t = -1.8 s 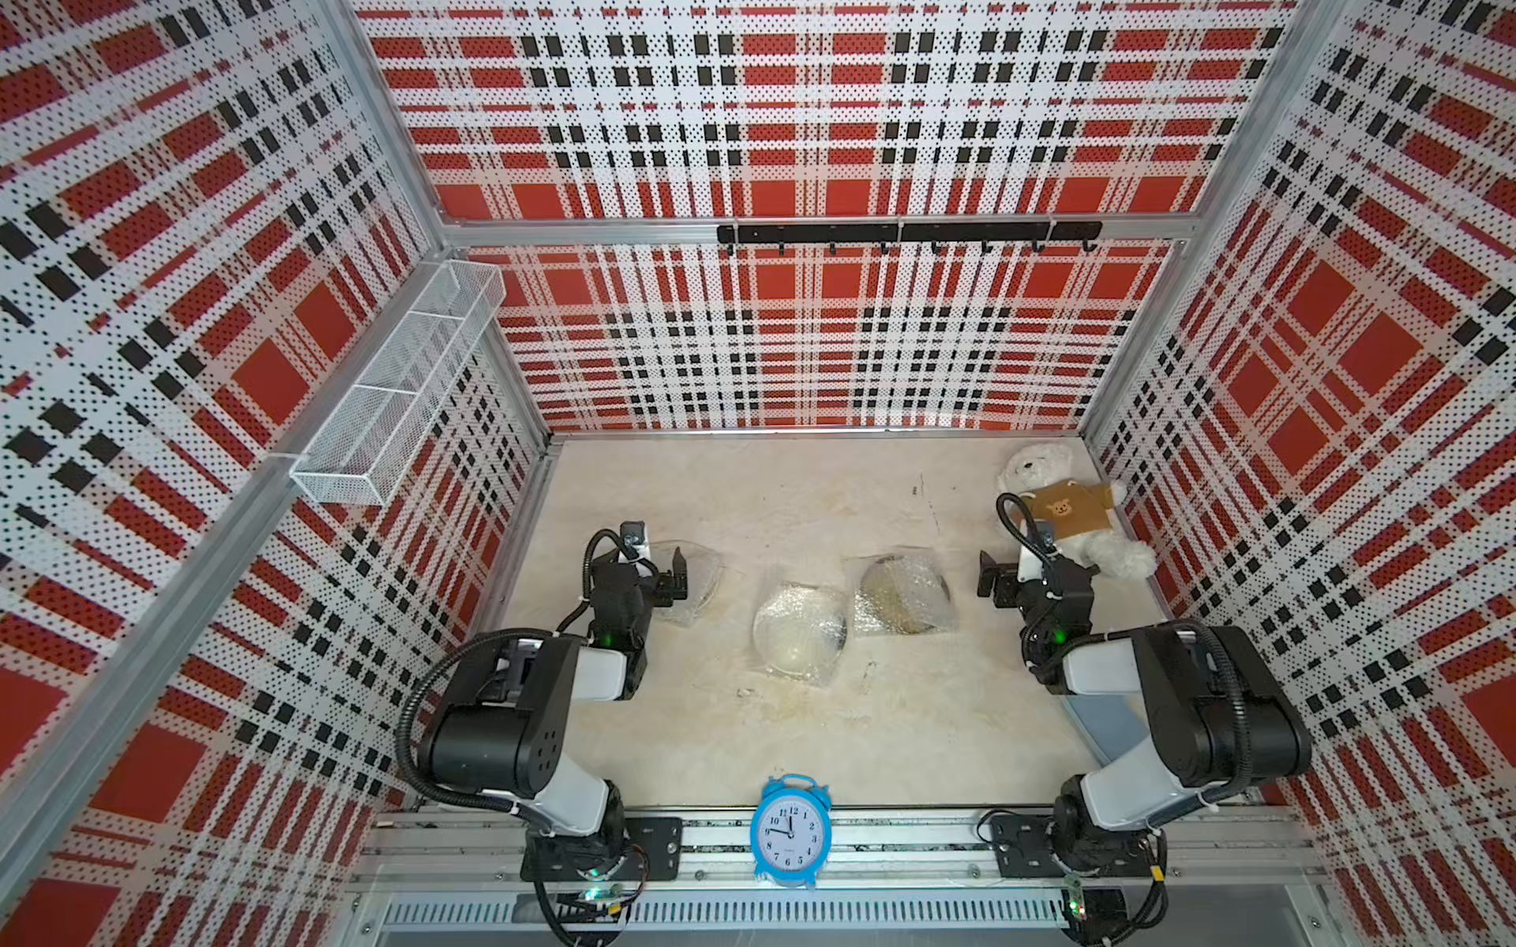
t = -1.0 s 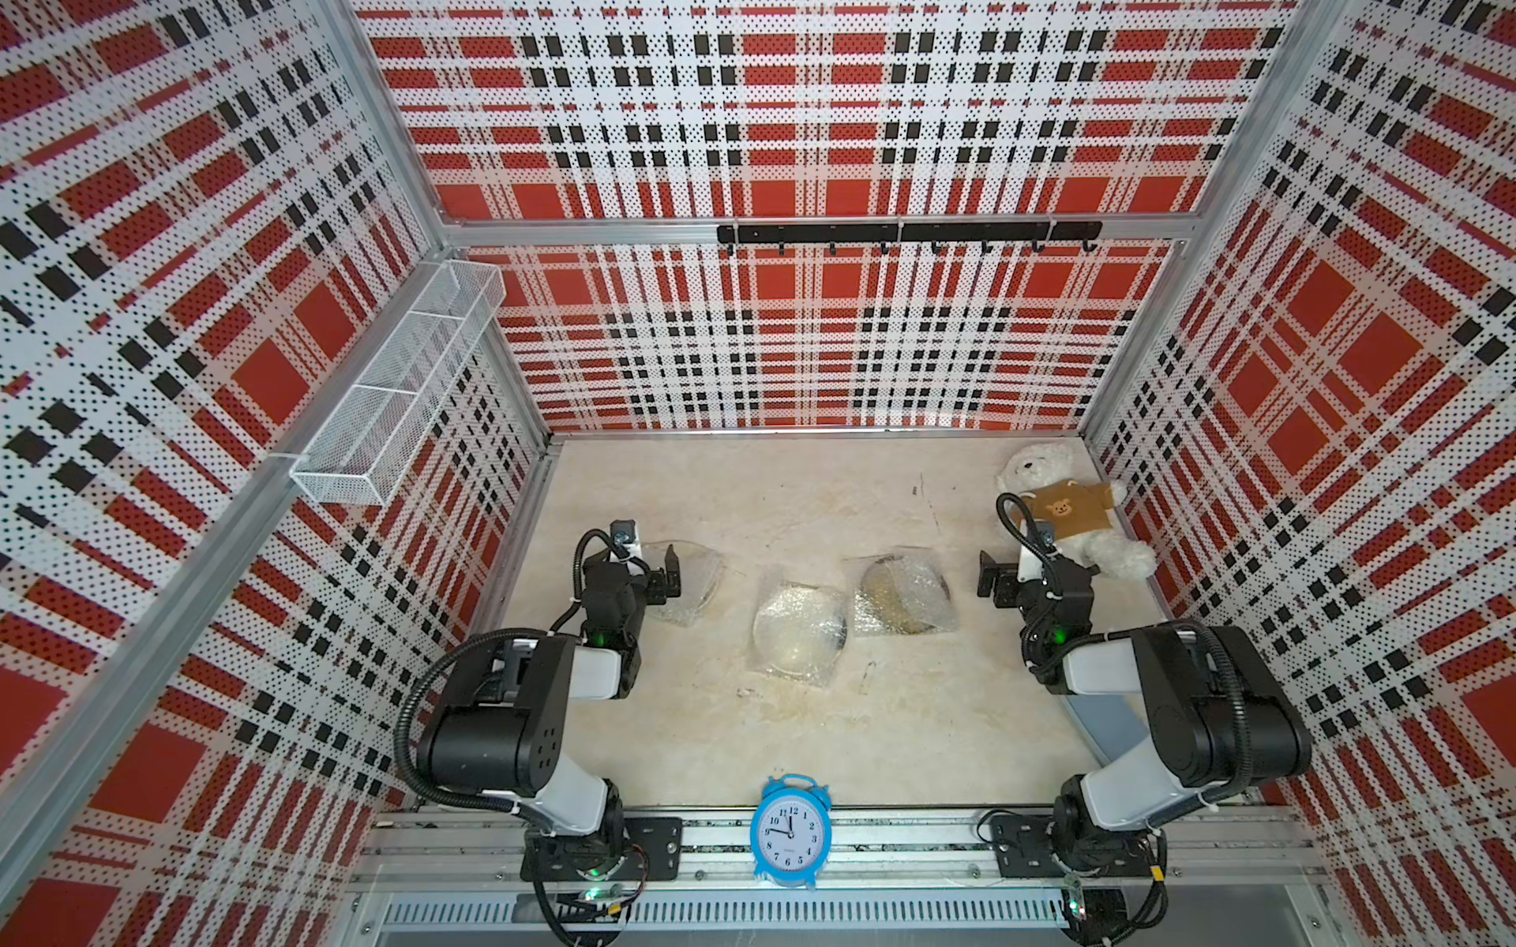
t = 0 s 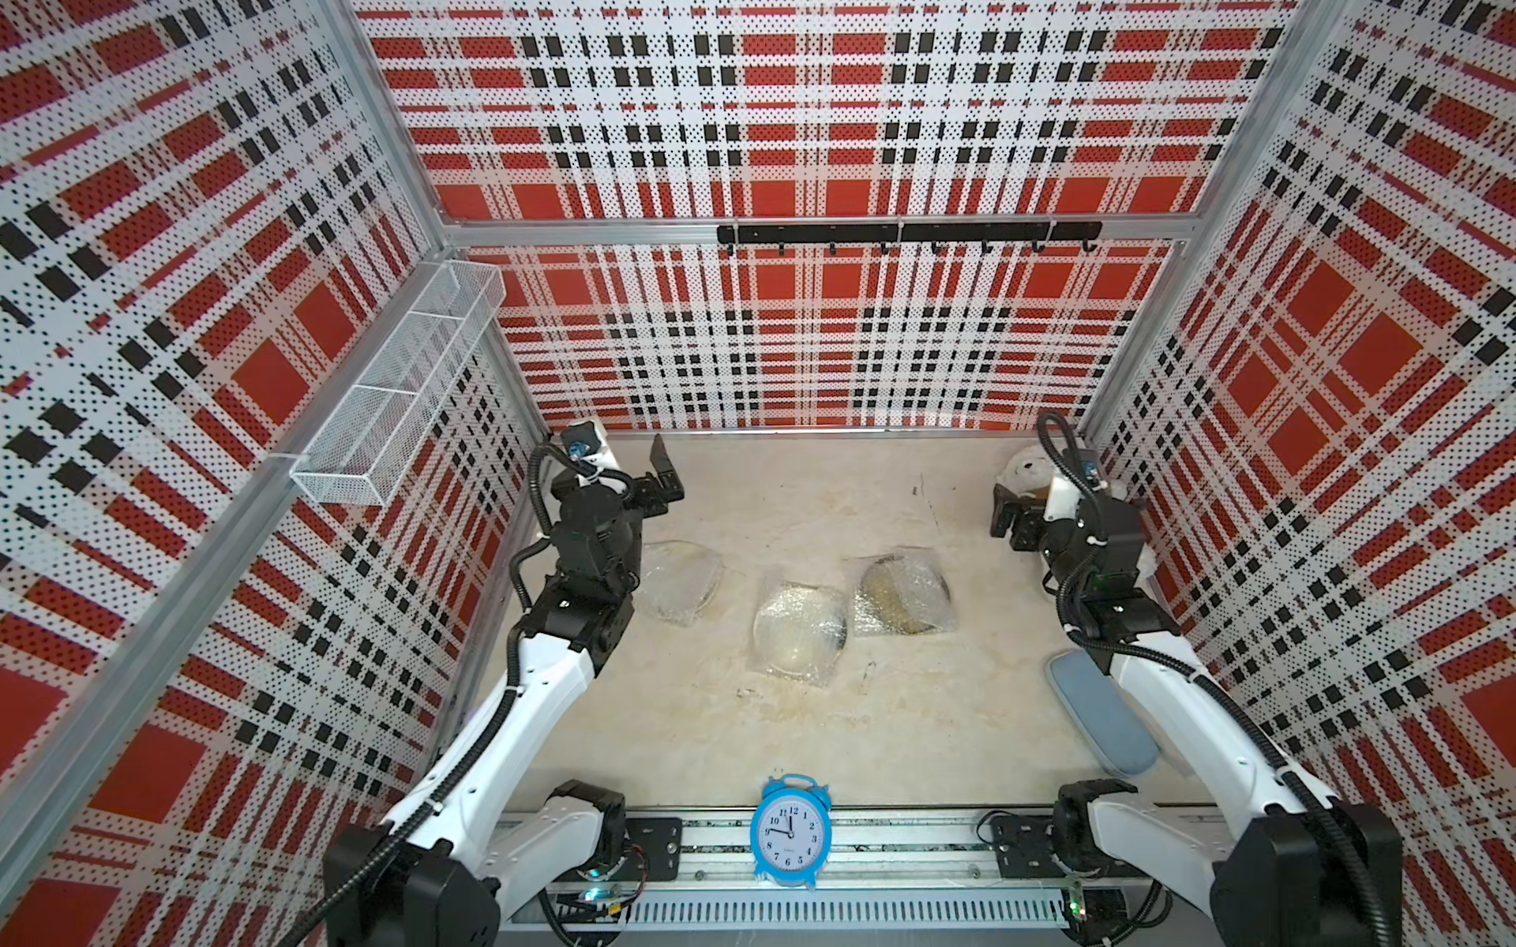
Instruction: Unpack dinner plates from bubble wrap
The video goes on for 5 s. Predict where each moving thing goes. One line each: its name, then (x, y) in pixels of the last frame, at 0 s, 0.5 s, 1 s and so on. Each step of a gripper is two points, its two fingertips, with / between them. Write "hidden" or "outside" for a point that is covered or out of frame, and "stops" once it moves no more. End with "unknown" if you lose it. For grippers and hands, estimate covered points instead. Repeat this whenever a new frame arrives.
clear bubble wrap sheet: (905, 592) (905, 592) (905, 592) (905, 592) (905, 591) (905, 590) (904, 579) (902, 563) stops
robot's left gripper: (591, 455)/(661, 439) (760, 496)/(821, 500) (781, 539)/(828, 526) (819, 560)/(861, 543) (797, 556)/(841, 541) (786, 552)/(831, 538) (787, 540)/(833, 527) (807, 529)/(851, 517) (828, 557)/(870, 543) (841, 567)/(880, 550) (845, 565)/(881, 547)
robot's right gripper: (994, 487)/(1058, 488) (945, 556)/(1008, 541) (947, 612)/(991, 600) (928, 619)/(973, 605) (912, 621)/(956, 608) (901, 607)/(938, 597) (895, 584)/(933, 580) (895, 563)/(936, 564) (904, 550)/(953, 555) (917, 575)/(964, 588) (913, 567)/(955, 582)

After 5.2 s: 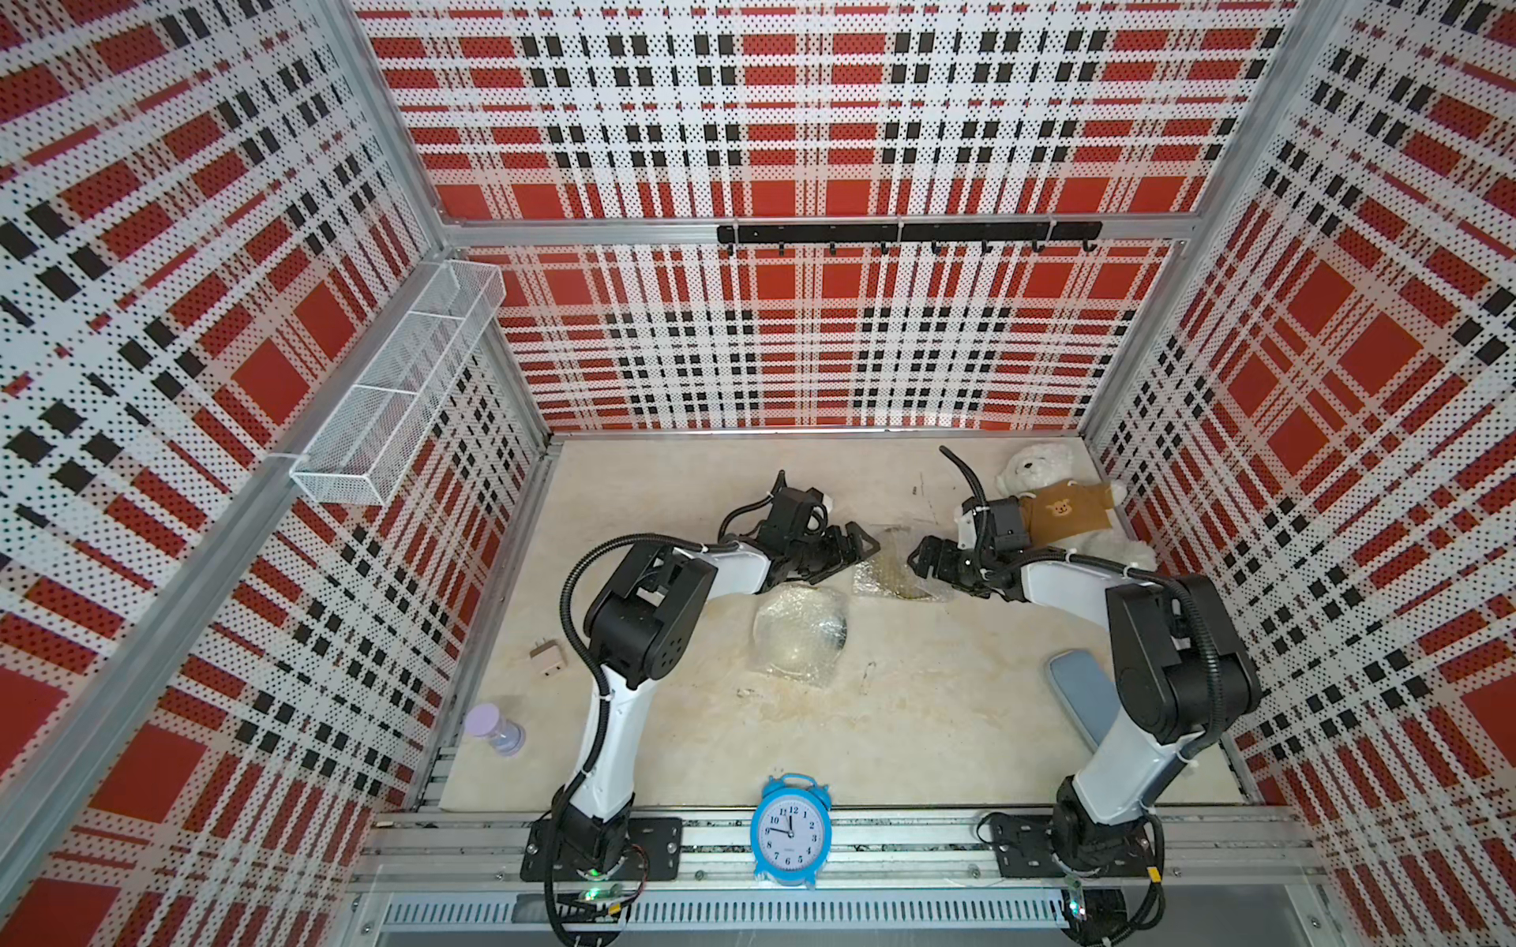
robot's left gripper: (847, 564)/(880, 547) (847, 567)/(881, 556) (855, 561)/(883, 546) (855, 566)/(866, 559) (856, 566)/(863, 561) (857, 565)/(860, 562) stops
robot's right gripper: (910, 559)/(951, 574) (909, 561)/(950, 576) (901, 557)/(938, 570) (893, 556)/(929, 570) (893, 558)/(930, 571) (902, 557)/(948, 557) (901, 583)/(939, 567) (887, 591)/(926, 569) (890, 580)/(911, 568) (884, 577)/(902, 567) (887, 570)/(893, 567)

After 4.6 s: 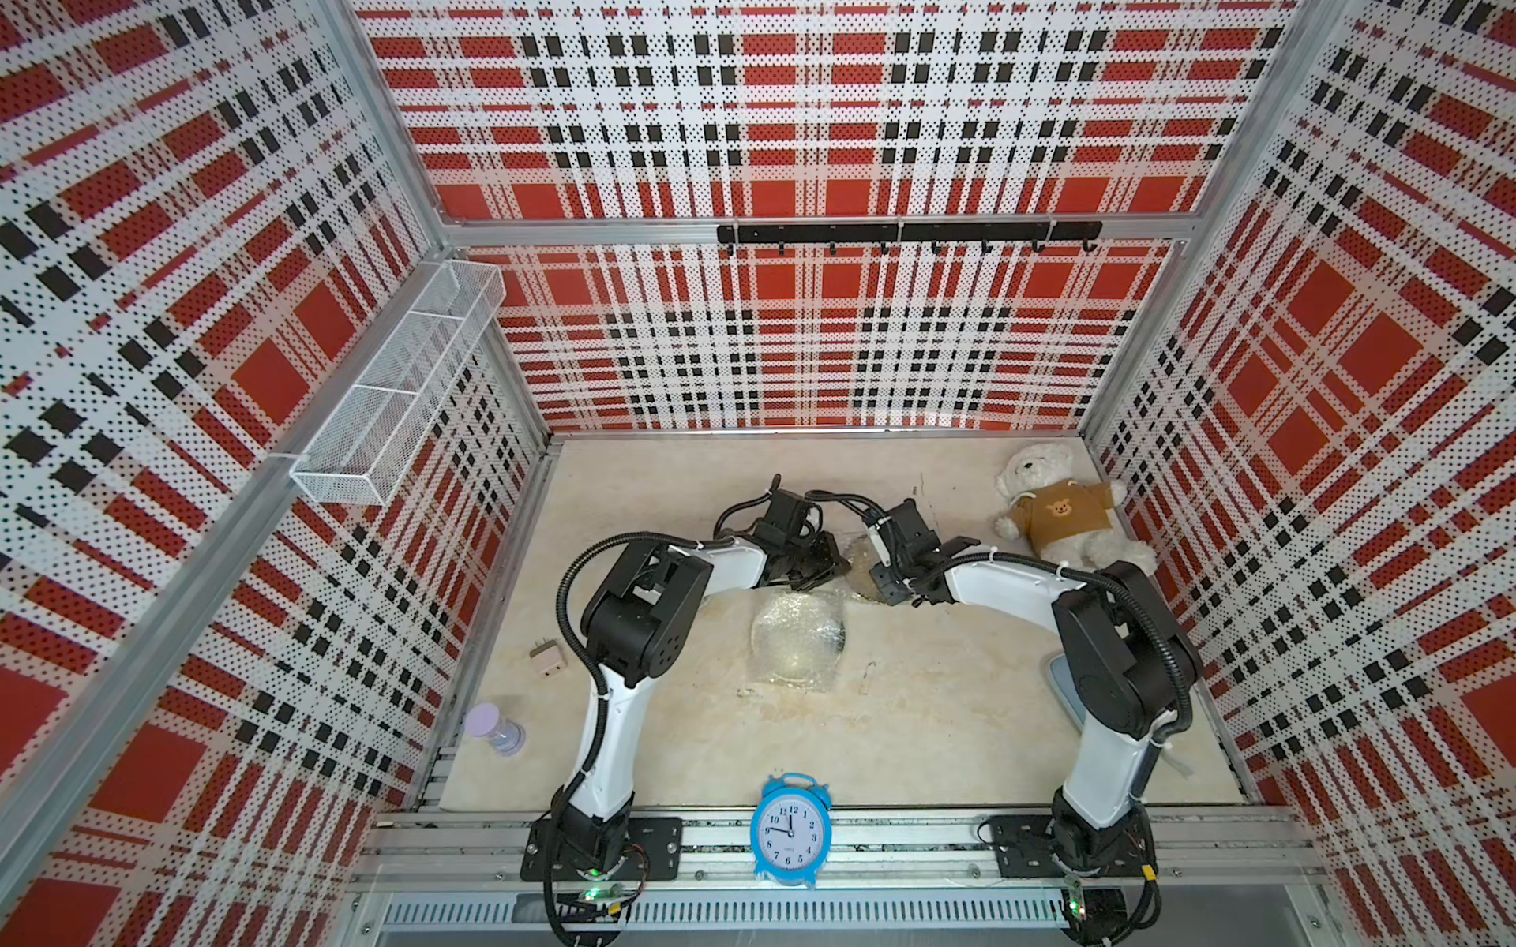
robot's right gripper: (886, 577)/(900, 568) (886, 567)/(892, 565) (879, 563)/(898, 558) (874, 579)/(905, 564) (884, 589)/(906, 577) (894, 577)/(895, 576) (894, 567)/(895, 566) (902, 564)/(903, 564) (906, 564)/(907, 564) (909, 564)/(910, 564) (919, 554)/(920, 554)

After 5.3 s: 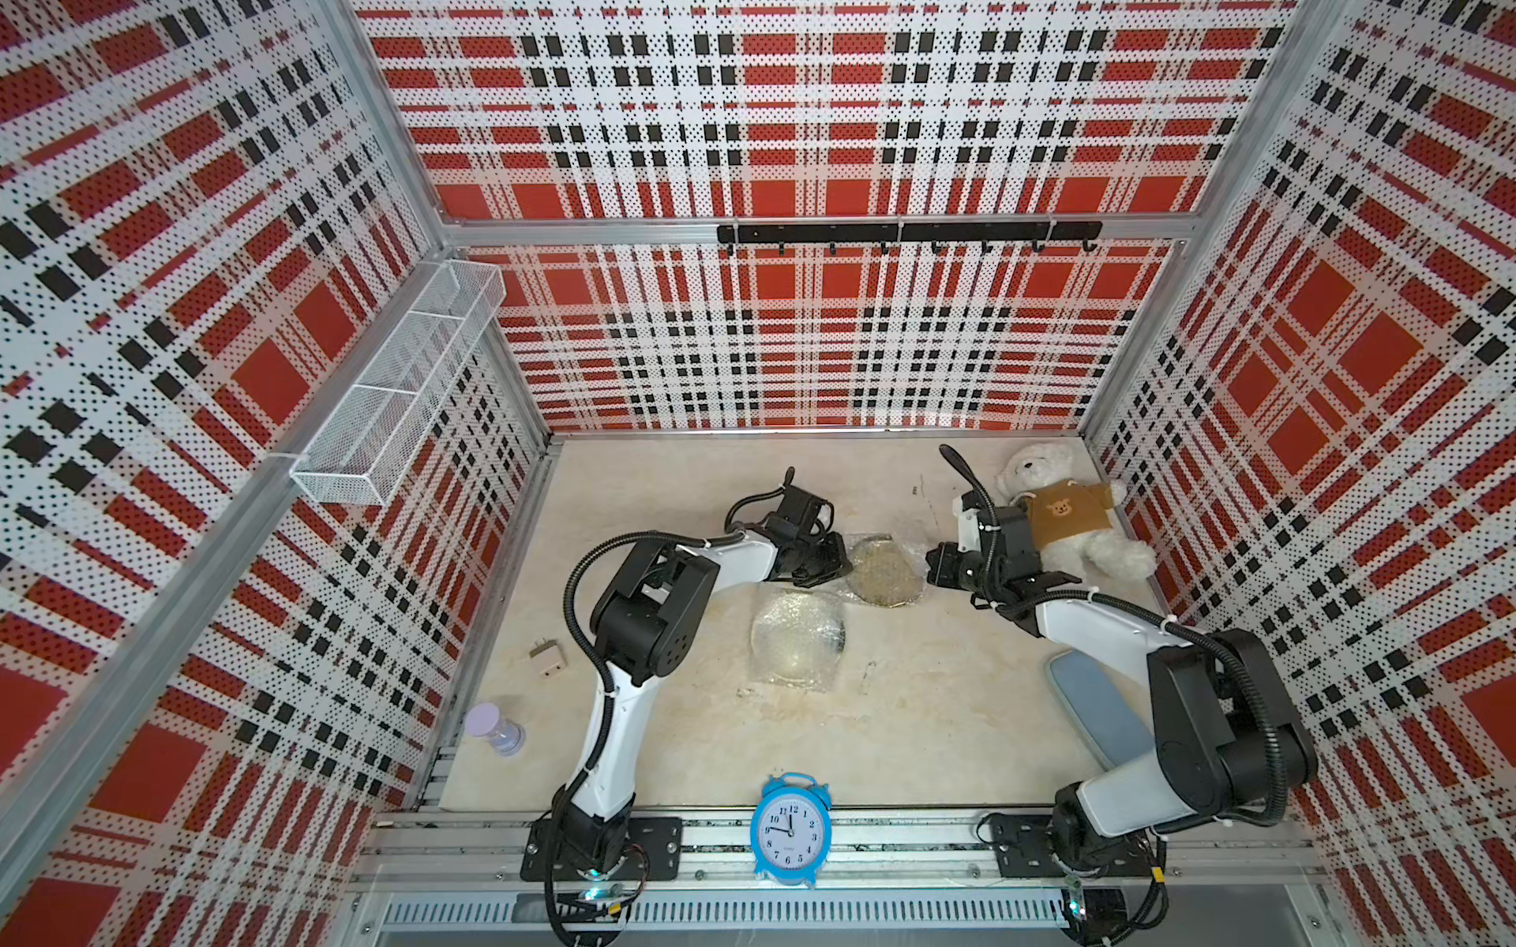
robot's left gripper: (845, 569)/(849, 568) (837, 562)/(841, 561) (825, 555)/(829, 553) (826, 554)/(829, 552) (827, 554)/(831, 552) (828, 552)/(832, 550) (832, 551)/(836, 549) (835, 549)/(838, 547) (831, 550)/(842, 543) (814, 536)/(850, 514) (803, 536)/(843, 516)
robot's right gripper: (927, 556)/(928, 556) (940, 557)/(947, 559) (952, 555)/(971, 563) (926, 509)/(951, 516) (877, 533)/(900, 540) (905, 547)/(927, 555) (911, 553)/(933, 562) (912, 517)/(939, 527) (933, 488)/(961, 507) (937, 500)/(965, 515) (951, 512)/(971, 522)

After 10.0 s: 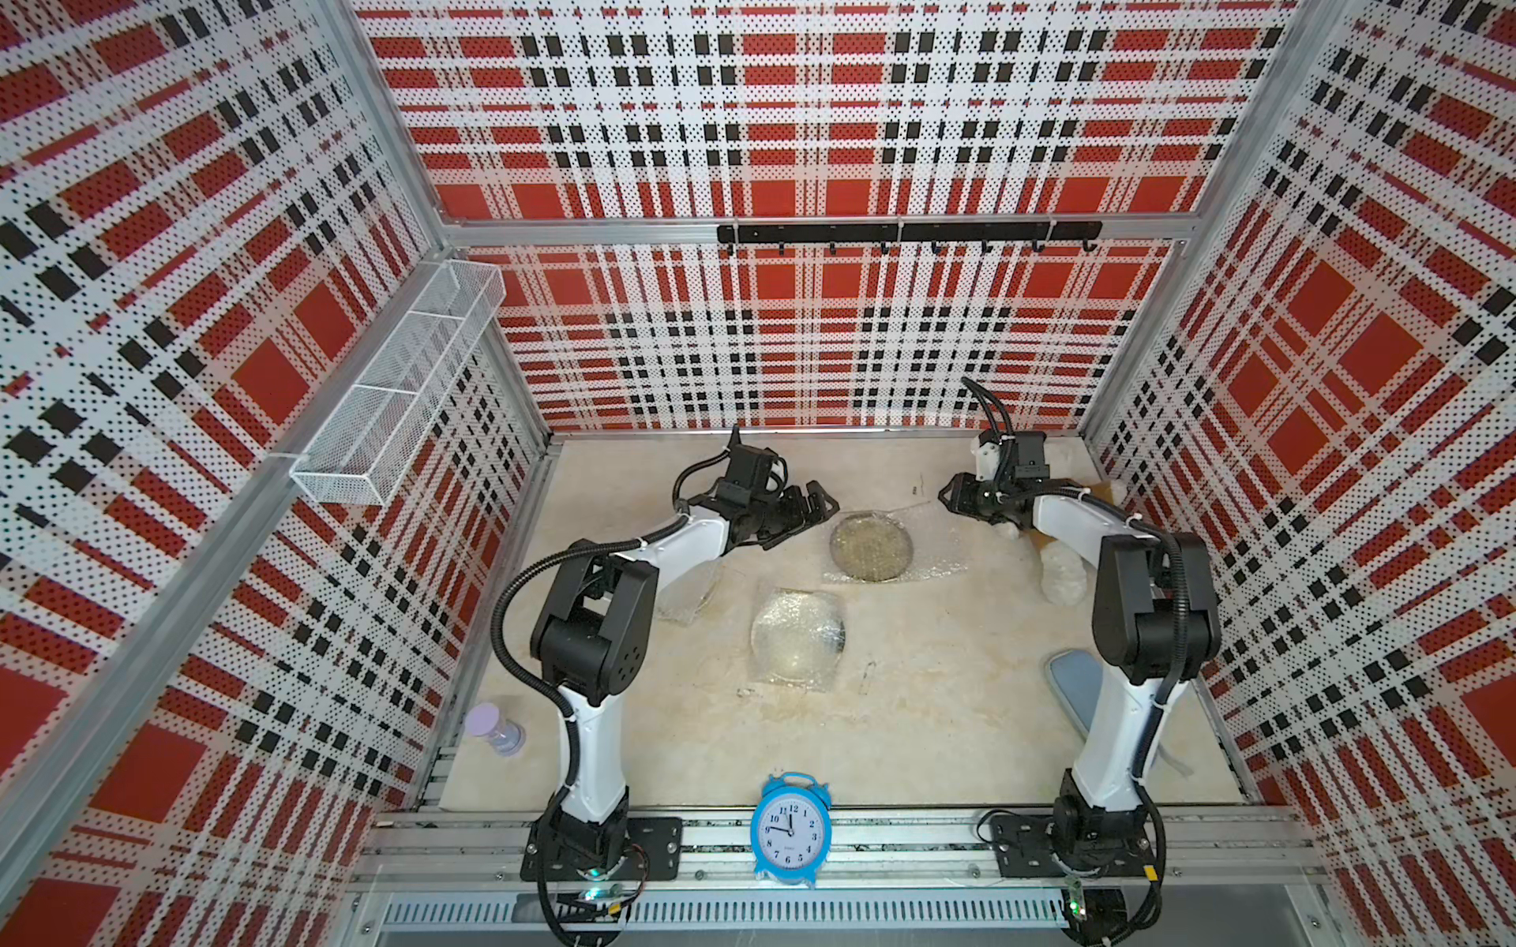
robot's right gripper: (938, 495)/(956, 499) (934, 505)/(949, 509) (940, 506)/(944, 507) (942, 492)/(945, 492) (944, 488)/(959, 492) (940, 502)/(954, 506) (933, 506)/(947, 509) (935, 506)/(942, 508) (940, 498)/(941, 498) (948, 522)/(948, 522) (964, 589)/(967, 590)

